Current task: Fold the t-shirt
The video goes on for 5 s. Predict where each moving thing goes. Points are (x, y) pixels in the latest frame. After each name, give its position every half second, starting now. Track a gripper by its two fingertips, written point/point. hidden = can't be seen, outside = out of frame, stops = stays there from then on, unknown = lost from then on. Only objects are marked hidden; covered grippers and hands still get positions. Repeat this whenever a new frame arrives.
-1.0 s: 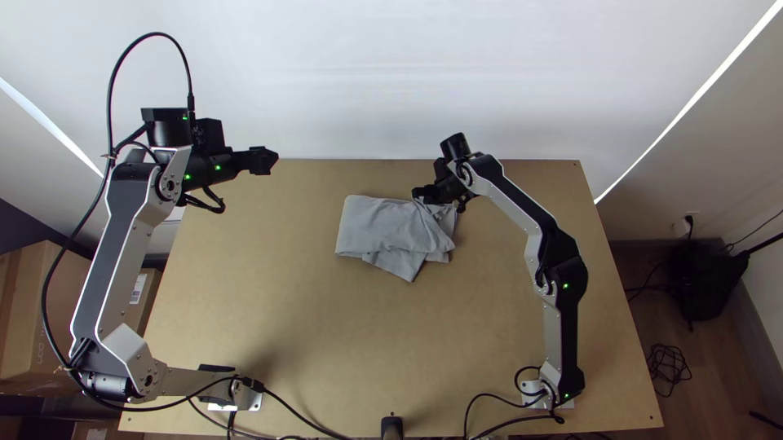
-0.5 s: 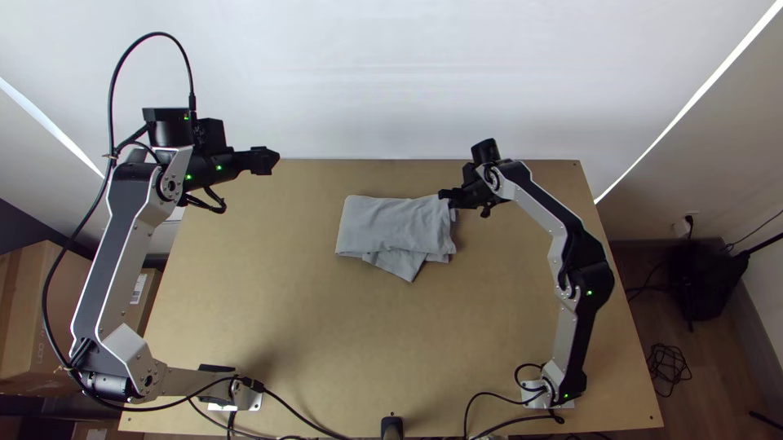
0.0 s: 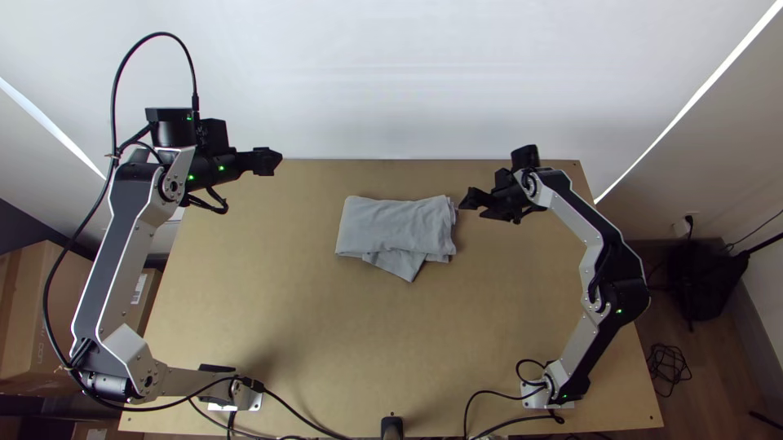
grey t-shirt: (396, 232) (396, 232) (409, 228) (472, 205) (523, 196) (541, 196) stops
robot's left gripper: (256, 159)/(290, 159) (239, 146)/(276, 146) (227, 144)/(264, 143) (226, 144)/(263, 143) (230, 144)/(268, 144) (228, 155)/(266, 156) (191, 157)/(232, 156) (170, 166)/(212, 164) (126, 200)/(175, 200) (186, 236)/(229, 241) (207, 254)/(246, 258)
robot's right gripper: (455, 205)/(479, 214) (436, 225)/(456, 234) (417, 226)/(437, 232) (484, 197)/(501, 211) (563, 193)/(577, 215) (599, 162)/(621, 182) (568, 193)/(589, 212) (627, 132)/(664, 146) (680, 172)/(737, 186) (574, 233)/(620, 232) (536, 261)/(574, 258)

